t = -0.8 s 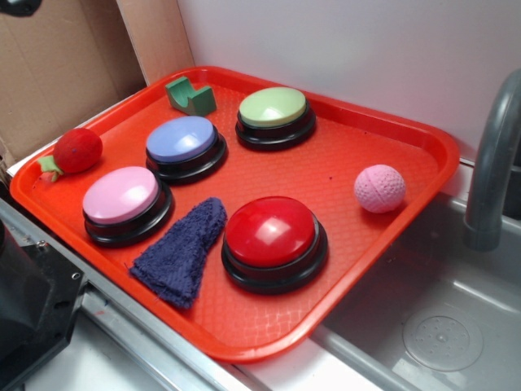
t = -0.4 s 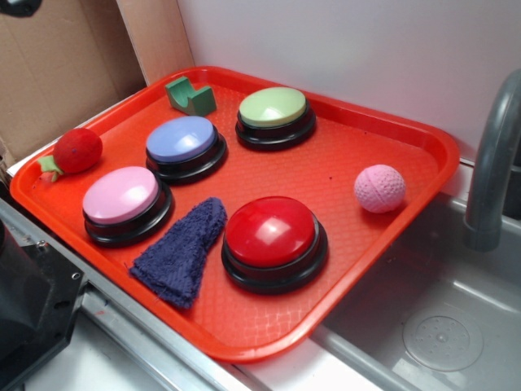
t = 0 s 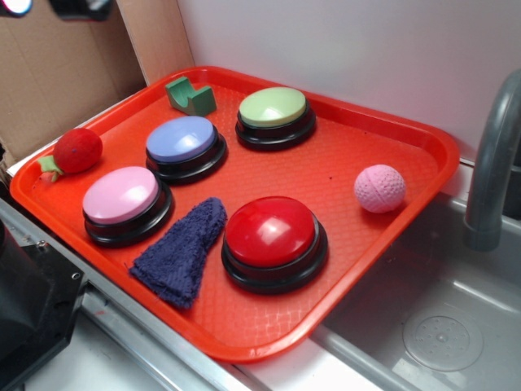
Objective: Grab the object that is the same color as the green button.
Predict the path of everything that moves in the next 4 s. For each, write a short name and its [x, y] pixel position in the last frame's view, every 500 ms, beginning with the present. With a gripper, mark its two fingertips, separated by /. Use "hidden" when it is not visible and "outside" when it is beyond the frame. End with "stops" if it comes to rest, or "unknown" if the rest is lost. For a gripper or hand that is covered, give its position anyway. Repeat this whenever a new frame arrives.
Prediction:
green arch block: [190, 98] [190, 98] [190, 98] [190, 98] [187, 97] [186, 98] [178, 86] [189, 57] [195, 39]
robot's right gripper: [30, 19]/[94, 21] [86, 43]/[154, 32] [113, 75]/[167, 52] [156, 99]/[204, 78] [173, 116]/[219, 97] [179, 121]/[215, 106] [171, 103]/[210, 94] [178, 63]/[222, 63] [183, 67]/[226, 72]

